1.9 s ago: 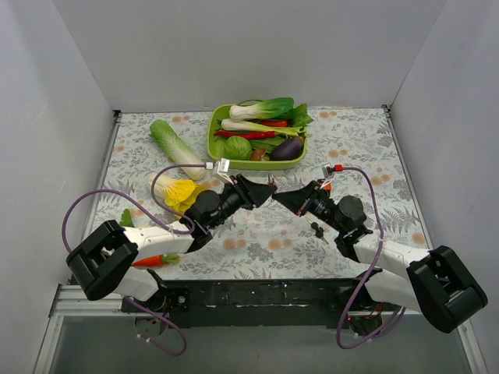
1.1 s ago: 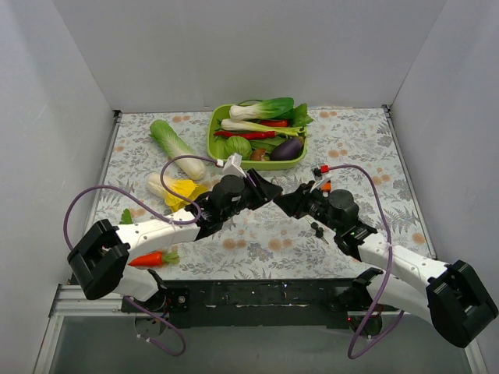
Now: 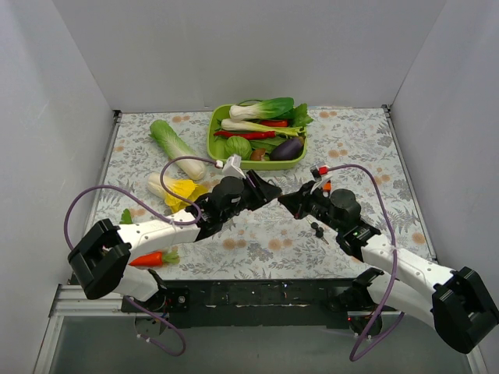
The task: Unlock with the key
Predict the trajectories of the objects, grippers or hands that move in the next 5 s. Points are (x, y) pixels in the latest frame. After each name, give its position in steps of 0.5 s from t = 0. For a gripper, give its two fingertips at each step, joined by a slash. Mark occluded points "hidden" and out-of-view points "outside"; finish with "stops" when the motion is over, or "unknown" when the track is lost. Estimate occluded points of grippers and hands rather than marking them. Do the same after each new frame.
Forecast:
small brass padlock: (279, 194) (272, 189) (273, 182) (275, 185) (269, 200) (263, 214) (258, 223) (256, 222) stops
robot's left gripper: (276, 194)/(281, 191) (272, 191)/(277, 189) (275, 182)/(279, 182) (275, 183)/(280, 183) (269, 197)/(273, 199) (264, 220)/(266, 225) (260, 225)/(259, 229) stops
robot's right gripper: (280, 197)/(280, 197) (275, 195)/(275, 195) (275, 187)/(275, 187) (277, 189)/(277, 189) (281, 193)/(290, 185) (274, 197)/(276, 182) (264, 216)/(263, 202) (261, 218)/(260, 208) (260, 217)/(259, 204) (259, 221)/(258, 211) (259, 217)/(258, 212)

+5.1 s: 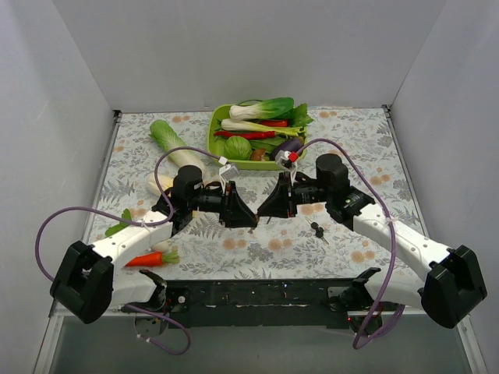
small brass padlock: (256, 219) (253, 214) (251, 214) (248, 215) (241, 217) (236, 211) hidden (235, 196) stops
robot's left gripper: (257, 219)/(257, 223) (251, 213)/(254, 217) (249, 212)/(254, 217) (242, 217)/(248, 221) (236, 219)/(243, 222) (234, 198)/(241, 201) (226, 192)/(243, 199) (234, 164)/(257, 172) (243, 165)/(264, 173) (258, 175)/(279, 189) (259, 178)/(279, 191)
robot's right gripper: (257, 214)/(257, 211) (256, 210)/(257, 209) (255, 210)/(257, 208) (269, 206)/(279, 202) (282, 200)/(293, 196) (287, 200)/(299, 196) (294, 202)/(308, 198) (304, 200)/(321, 198) (305, 215)/(321, 215) (310, 221)/(326, 220) (308, 224)/(320, 222)

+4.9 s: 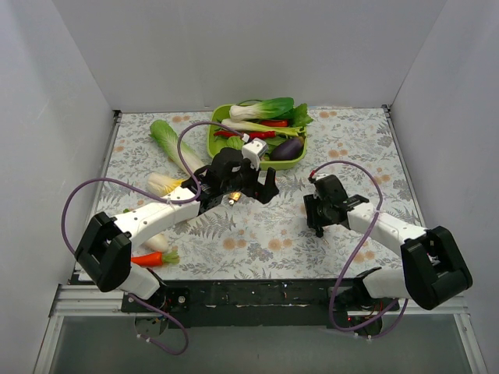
bunch of black-headed keys: (317, 230) (317, 230) (319, 231) (307, 223) (296, 221) (289, 221) (286, 222) (282, 223) (269, 229) stops
robot's left gripper: (259, 178)/(279, 191) (259, 179)/(279, 191) (260, 176)/(280, 189) (269, 187)/(287, 196) (272, 207)/(286, 206) (273, 213)/(285, 210) (273, 213)/(282, 211) (275, 213)/(280, 212) (276, 214)/(280, 214) (248, 183)/(265, 180) (234, 169)/(255, 171)
robot's right gripper: (308, 223)/(321, 221) (308, 224)/(318, 222) (309, 226)/(315, 224) (302, 218)/(307, 217) (292, 215)/(297, 213) (285, 216)/(289, 214) (282, 217)/(287, 214) (281, 218)/(285, 215) (281, 217)/(285, 214) (266, 231)/(276, 221) (263, 231)/(270, 221)

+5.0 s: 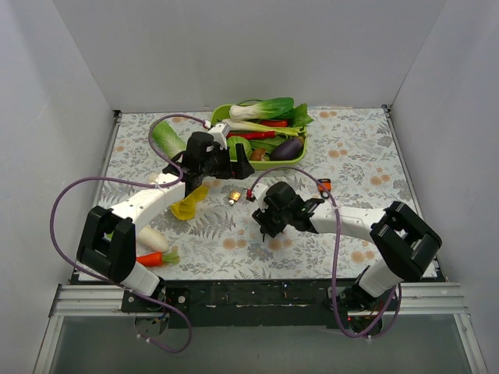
bunch of black-headed keys: (265, 231) (267, 222) (271, 210) (278, 195) (273, 198) (276, 197) (277, 198) (279, 197) (282, 201) (283, 220) (281, 221)
robot's left gripper: (234, 169)/(255, 170) (235, 170)/(255, 172) (252, 171)/(264, 180) (271, 198)/(268, 212) (278, 212)/(275, 219) (277, 208)/(277, 217) (276, 200)/(278, 210) (277, 203)/(277, 207) (277, 204)/(277, 204) (279, 221)/(279, 221) (276, 226)/(276, 226)
robot's right gripper: (263, 230)/(270, 220) (266, 228)/(266, 228) (274, 204)/(274, 204) (280, 190)/(280, 190) (274, 192)/(274, 192) (278, 189)/(278, 189) (278, 190)/(278, 190) (280, 188)/(280, 188) (282, 189)/(282, 189) (277, 205)/(287, 194) (278, 222)/(284, 212)

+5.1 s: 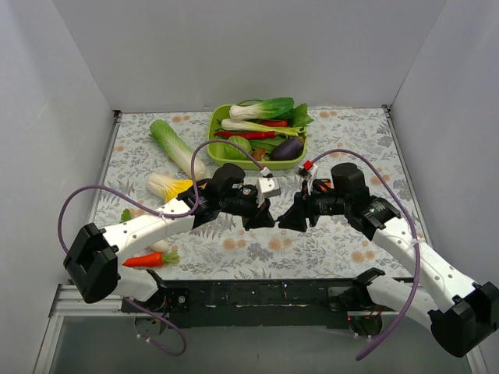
bunch of black-headed keys: (281, 221) (280, 224) (277, 227) (274, 215) (274, 208) (269, 206) hidden hidden hidden (251, 198) (248, 201)
robot's left gripper: (276, 225)/(276, 225) (276, 227)/(276, 227) (271, 212)/(276, 228) (254, 186)/(264, 196) (258, 200)/(267, 186) (261, 203)/(267, 190) (260, 205)/(267, 193) (262, 202)/(264, 200) (264, 203)/(264, 203) (256, 186)/(256, 186) (253, 186)/(253, 186)
robot's right gripper: (278, 225)/(284, 216) (278, 223)/(281, 218) (278, 222)/(278, 222) (276, 209)/(276, 209) (280, 204)/(280, 204) (268, 204)/(268, 204) (263, 200)/(263, 200) (258, 204)/(258, 204) (258, 209)/(258, 208) (265, 211)/(280, 191) (266, 198)/(274, 186)

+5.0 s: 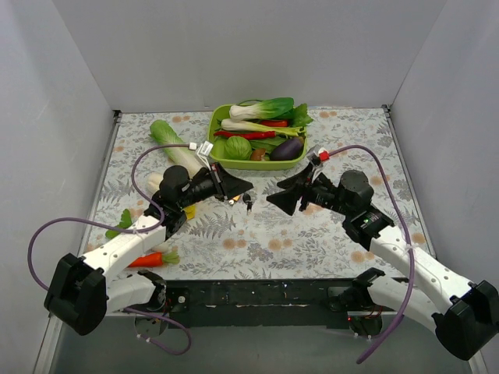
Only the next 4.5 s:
bunch of black-headed keys: (247, 200) (253, 208) (258, 214) (260, 215) (284, 199) (326, 186) (344, 191) (337, 200) (332, 200) (329, 198)
robot's left gripper: (253, 185)/(253, 185) (261, 193)/(261, 193) (265, 193)/(265, 193) (265, 192)/(265, 192) (258, 174)/(269, 183) (285, 201)/(308, 204) (309, 198)/(332, 203) (310, 185)/(332, 192) (316, 183)/(332, 191) (297, 185)/(314, 195)
robot's right gripper: (267, 197)/(277, 185) (257, 205)/(260, 194) (254, 207)/(257, 197) (256, 204)/(256, 204) (270, 197)/(270, 197) (334, 179)/(334, 179) (343, 189)/(343, 189) (338, 192)/(338, 192) (333, 192)/(333, 192) (329, 192)/(329, 192)

